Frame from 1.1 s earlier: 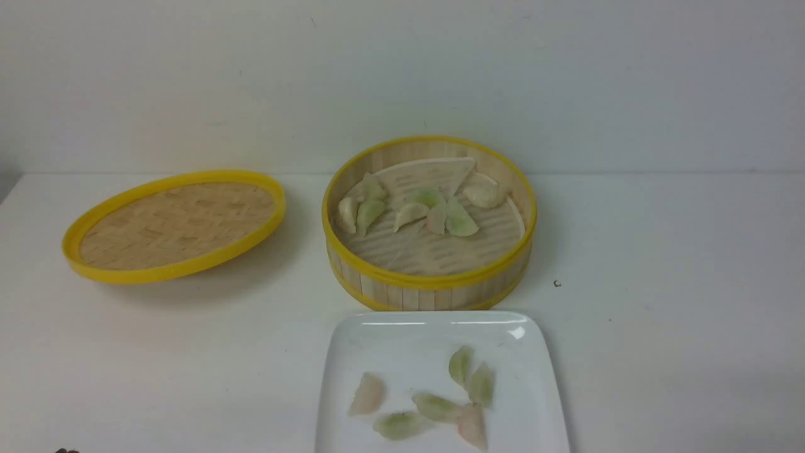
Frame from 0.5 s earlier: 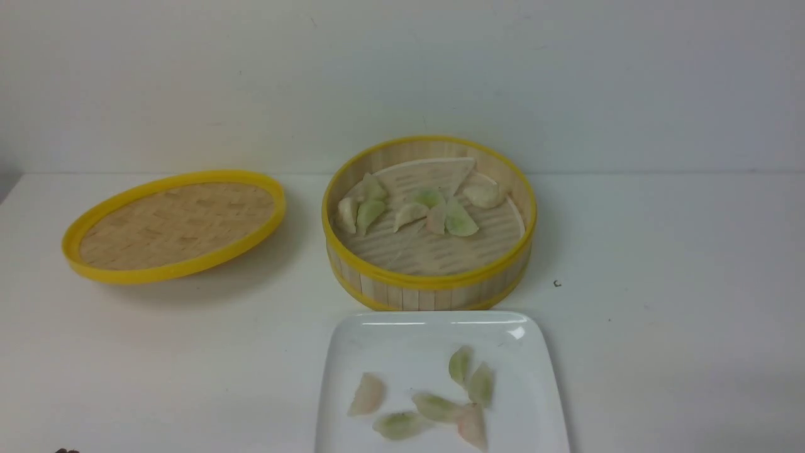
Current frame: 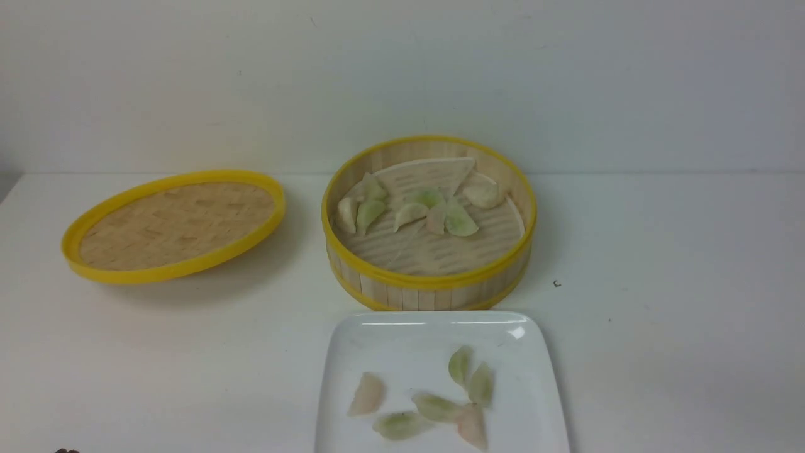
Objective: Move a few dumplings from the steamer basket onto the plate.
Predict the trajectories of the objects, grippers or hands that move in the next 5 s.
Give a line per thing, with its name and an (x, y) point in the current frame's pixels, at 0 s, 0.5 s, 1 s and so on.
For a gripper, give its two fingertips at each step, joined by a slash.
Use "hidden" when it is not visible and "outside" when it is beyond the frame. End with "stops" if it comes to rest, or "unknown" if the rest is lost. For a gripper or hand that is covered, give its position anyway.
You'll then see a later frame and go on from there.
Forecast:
green dumpling: (460, 220) (460, 220) (460, 220) (460, 220) (458, 232) (444, 294) (430, 355) (442, 380) stops
pink dumpling: (436, 218) (436, 218) (436, 218) (436, 218) (436, 218) hidden hidden hidden (436, 213) (431, 258) (422, 346)
robot's right gripper: outside outside (681, 212)/(682, 212) (507, 189)/(527, 182) (457, 220)/(491, 206) (469, 213)/(487, 206) (439, 341)/(460, 329) (381, 261)/(437, 235) (414, 226)/(451, 214) (411, 159)/(427, 155) (409, 369)/(426, 357)

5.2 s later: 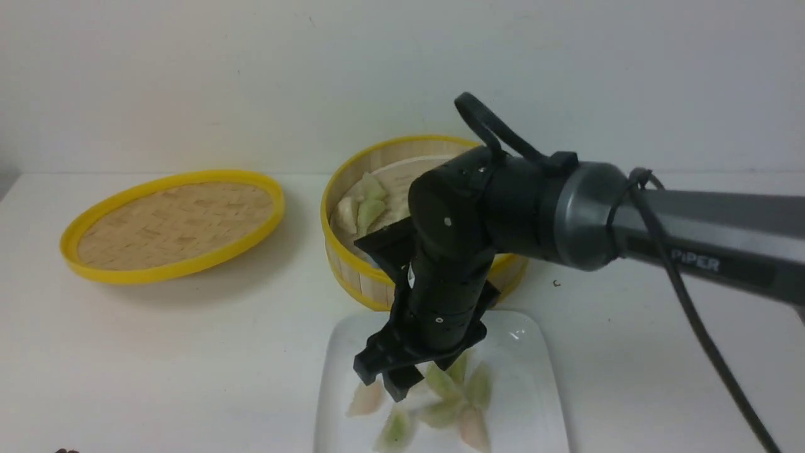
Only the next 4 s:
robot's right gripper: (398, 386)/(435, 363) (510, 237)/(518, 233) outside outside outside outside outside stops

